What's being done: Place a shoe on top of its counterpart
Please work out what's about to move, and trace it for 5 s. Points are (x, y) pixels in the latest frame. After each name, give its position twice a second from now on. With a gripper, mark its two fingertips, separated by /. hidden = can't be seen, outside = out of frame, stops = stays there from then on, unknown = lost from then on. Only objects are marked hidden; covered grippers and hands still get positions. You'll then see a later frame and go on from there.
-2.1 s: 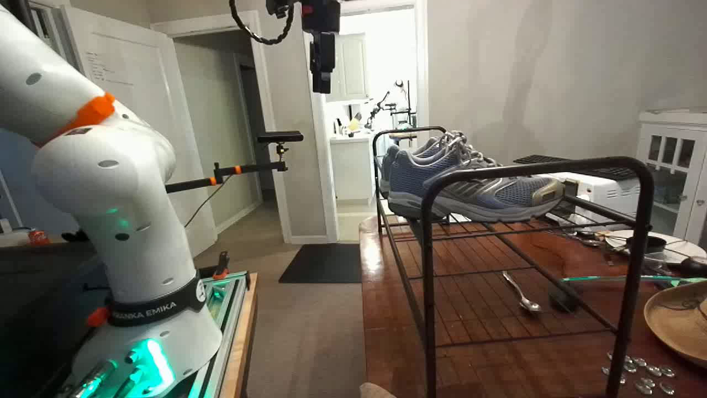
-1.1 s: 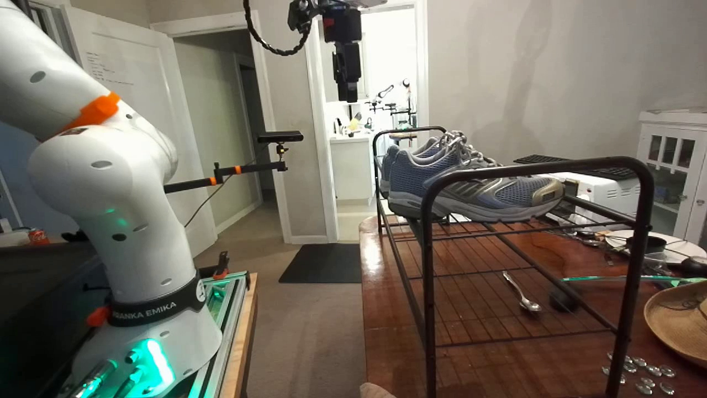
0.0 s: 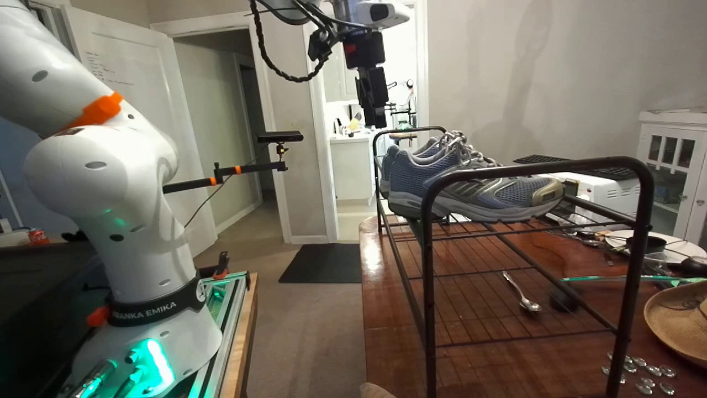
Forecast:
blue and gray sneaker: (441, 167) (441, 167) (441, 167) (441, 167) (441, 167) (441, 166) (443, 160) (446, 147) (452, 125) (457, 106) (459, 92)
gripper: (382, 129)/(372, 127) (386, 137)/(376, 134) (396, 138)/(383, 135) (406, 149)/(389, 145) (406, 160)/(390, 156) (404, 160)/(398, 159) (406, 149)/(405, 149) (410, 129)/(408, 129) (415, 107)/(412, 108) (417, 77)/(414, 77) (410, 55)/(407, 57)

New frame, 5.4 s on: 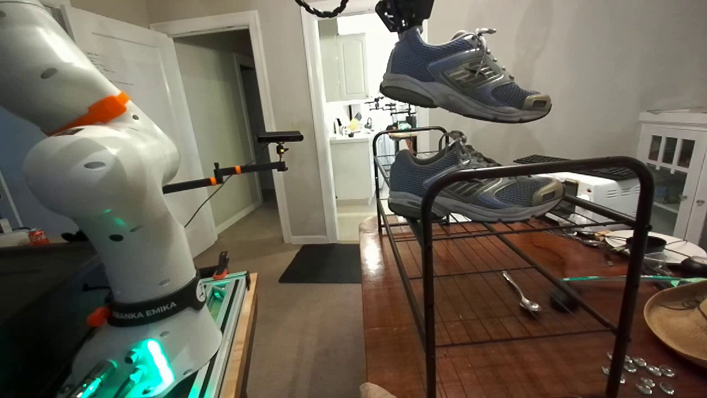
blue and gray sneaker: (461, 81) (461, 91) (462, 101) (464, 108) (468, 111) (478, 115) (479, 115) (476, 114) (471, 108) (465, 106) (460, 108)
gripper: (416, 55)/(413, 56) (417, 62)/(414, 63) (416, 73)/(413, 74) (415, 81)/(411, 82) (418, 83)/(415, 84) (429, 89)/(426, 90) (430, 92)/(427, 92) (428, 89)/(425, 89) (429, 80)/(426, 81) (423, 78)/(420, 78) (418, 81)/(414, 82)

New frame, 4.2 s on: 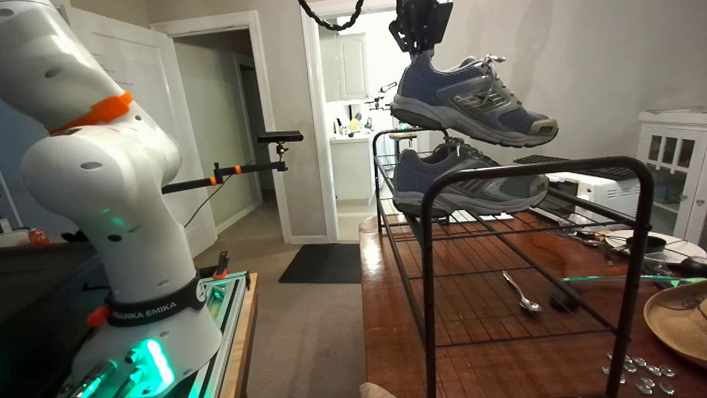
blue and gray sneaker: (470, 104) (461, 107) (459, 108) (457, 108) (455, 110) (447, 123) (438, 143) (429, 162) (425, 171) stops
gripper: (427, 76)/(424, 77) (421, 80)/(417, 80) (417, 82)/(413, 83) (419, 82)/(415, 82) (420, 82)/(413, 83) (435, 75)/(403, 81) (441, 68)/(398, 78) (439, 69)/(398, 79) (411, 86)/(380, 93) (391, 110)/(365, 115) (389, 129)/(362, 135)

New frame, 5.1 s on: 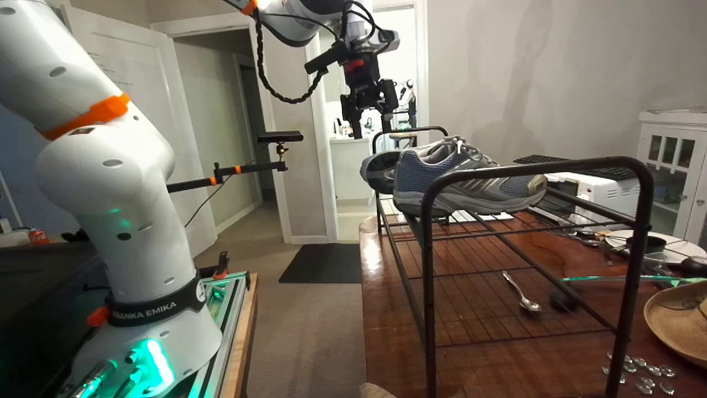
blue and gray sneaker: (425, 171) (425, 171) (425, 171) (428, 171) (429, 171) (429, 171) (434, 159) (441, 145) (458, 121) (462, 111) (463, 113)
gripper: (387, 133)/(360, 139) (391, 137)/(361, 149) (398, 142)/(367, 155) (396, 148)/(375, 159) (403, 141)/(373, 158) (408, 151)/(384, 165) (416, 149)/(406, 157) (437, 138)/(434, 141) (454, 110)/(451, 113) (453, 101)/(450, 103) (455, 107)/(452, 108)

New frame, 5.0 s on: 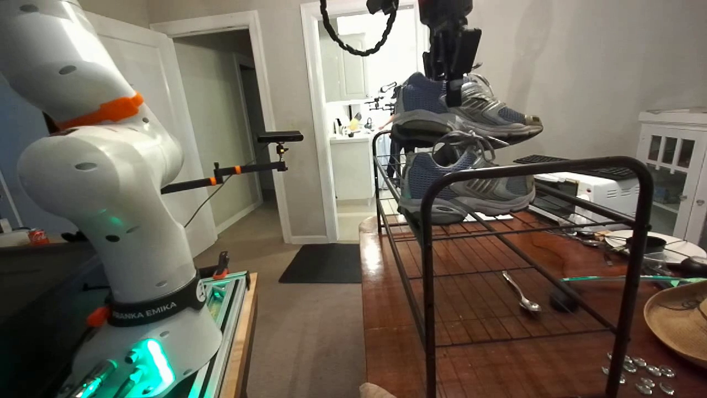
blue and gray sneaker: (463, 113) (460, 113) (465, 112) (480, 108) (491, 105) (489, 109) (487, 114) (485, 115) (482, 114) (492, 119) (492, 119)
gripper: (455, 107)/(452, 108) (453, 113)/(449, 113) (463, 108)/(459, 107) (483, 103)/(478, 103) (490, 99)/(486, 99) (488, 108)/(483, 107) (482, 112)/(478, 111) (479, 114)/(475, 113) (478, 114)/(474, 112) (483, 115)/(462, 108) (492, 110)/(458, 99)

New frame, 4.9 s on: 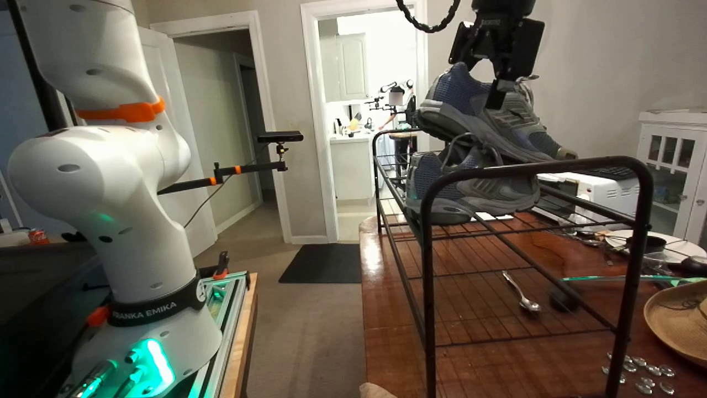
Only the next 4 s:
gripper: (492, 110)/(457, 99) (497, 98)/(460, 89) (510, 84)/(469, 80) (526, 60)/(480, 66) (526, 34)/(478, 50) (509, 24)/(462, 46) (483, 19)/(443, 44) (461, 11)/(430, 40) (444, 5)/(419, 36)

